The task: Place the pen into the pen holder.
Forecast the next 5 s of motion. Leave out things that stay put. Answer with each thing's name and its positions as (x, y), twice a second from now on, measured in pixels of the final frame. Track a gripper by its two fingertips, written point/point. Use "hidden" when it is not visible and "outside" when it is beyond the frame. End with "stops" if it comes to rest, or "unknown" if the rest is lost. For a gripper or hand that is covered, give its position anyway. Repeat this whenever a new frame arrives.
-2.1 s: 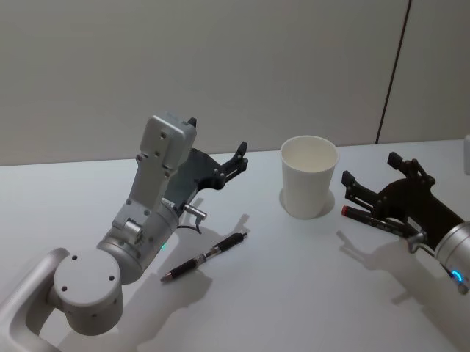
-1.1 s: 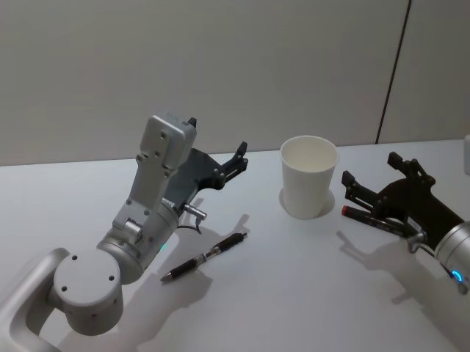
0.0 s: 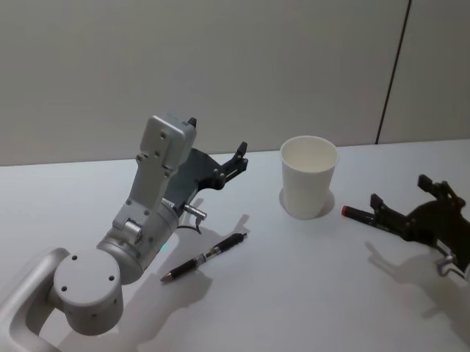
black marker with red ends: (391, 227) (391, 227) (391, 227) (391, 227) (391, 227) (391, 227) (391, 228) (389, 229) (377, 229) (372, 222) (378, 203)
robot's right gripper: (373, 198)/(419, 179) (396, 210)/(444, 190) (395, 207)/(443, 187) (379, 214)/(424, 193) (374, 224)/(417, 204) (369, 230)/(412, 210) (371, 229)/(401, 215) (375, 229)/(396, 219) (369, 223)/(378, 219) (359, 219)/(367, 215) (368, 198)/(377, 195)

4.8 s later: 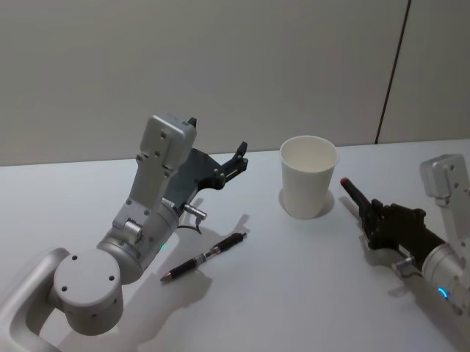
black marker with red ends: (372, 216) (389, 184) (393, 136) (370, 113) (340, 103) (317, 95) (299, 97) (289, 105) (290, 120) (297, 139) (304, 158)
robot's right gripper: (363, 208)/(371, 204) (381, 179)/(390, 175) (392, 133)/(402, 129) (361, 107)/(371, 103) (332, 100)/(341, 96) (309, 91)/(318, 86) (291, 95)/(300, 89) (278, 104)/(287, 99) (271, 111)/(288, 100) (261, 119)/(296, 95) (270, 113)/(314, 86)

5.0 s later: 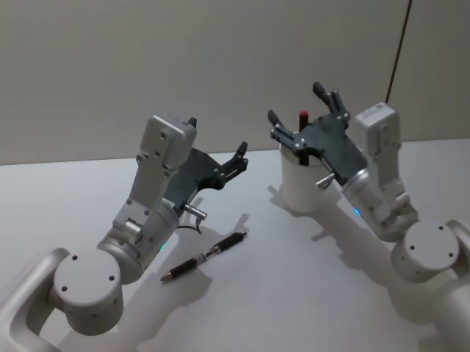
robot's left gripper: (195, 124)/(242, 148) (195, 124)/(242, 147) (195, 124)/(242, 147) (195, 124)/(242, 148) (195, 124)/(242, 147) (195, 124)/(242, 147) (200, 127)/(246, 152) (189, 140)/(234, 167) (179, 167)/(220, 196) (183, 197)/(220, 229) (185, 224)/(219, 257)
robot's right gripper: (270, 113)/(314, 86) (304, 108)/(351, 85) (344, 119)/(394, 103) (352, 127)/(402, 112) (361, 150)/(411, 135) (362, 163)/(411, 147) stops

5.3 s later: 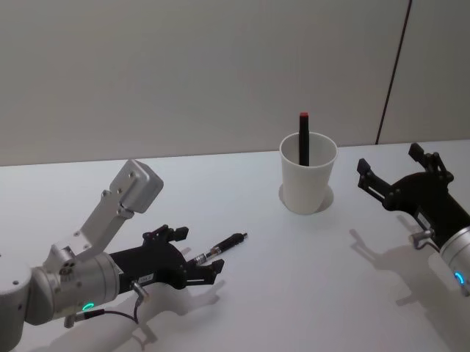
robot's left gripper: (186, 235)/(219, 267) (189, 241)/(222, 271) (189, 239)/(222, 269) (192, 242)/(224, 272) (193, 245)/(225, 275) (189, 244)/(221, 274) (189, 247)/(221, 277) (193, 252)/(220, 278) (194, 253)/(218, 275) (196, 254)/(209, 265) (199, 255)/(204, 260)

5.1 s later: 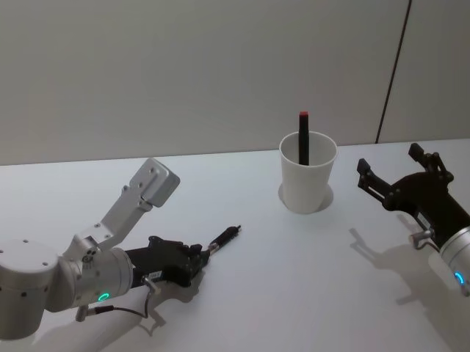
black retractable pen: (204, 254) (197, 227) (186, 181) (207, 149) (253, 150) (272, 149) (291, 149) (296, 149) stops
robot's left gripper: (199, 255)/(203, 259) (192, 230)/(197, 234) (181, 184)/(187, 187) (203, 154)/(209, 157) (250, 154)/(256, 159) (276, 156)/(281, 160) (284, 156)/(290, 161) stops
robot's right gripper: (361, 163)/(411, 147) (361, 163)/(411, 147) (361, 163)/(411, 147) (361, 163)/(411, 147) (361, 163)/(411, 147) (361, 163)/(411, 147) (358, 162)/(407, 146) (357, 162)/(399, 150) (362, 158)/(393, 154) (359, 143)/(376, 152) (334, 132)/(346, 147)

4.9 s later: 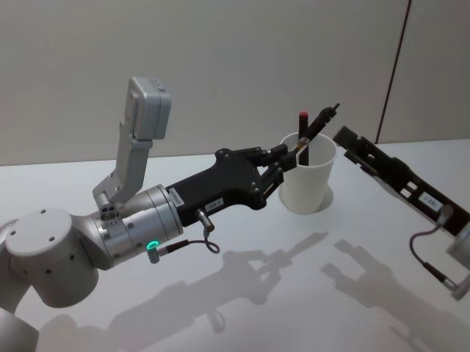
black retractable pen: (297, 149) (297, 149) (297, 149) (297, 149) (297, 149) (297, 149) (298, 152) (303, 158) (303, 158) (306, 153) (309, 147)
robot's left gripper: (288, 156)/(293, 161) (288, 156)/(293, 161) (288, 156)/(293, 161) (288, 156)/(293, 161) (288, 156)/(293, 161) (288, 156)/(293, 161) (287, 156)/(293, 161) (288, 156)/(293, 161) (286, 152)/(298, 163) (279, 145)/(308, 170) (275, 142)/(311, 175)
robot's right gripper: (339, 133)/(351, 147) (316, 131)/(331, 145) (303, 124)/(318, 138) (305, 117)/(320, 133) (310, 113)/(323, 128) (315, 116)/(322, 124) (319, 120)/(321, 123) (320, 120)/(322, 123) (319, 120)/(322, 123) (320, 120)/(322, 123) (337, 96)/(340, 98)

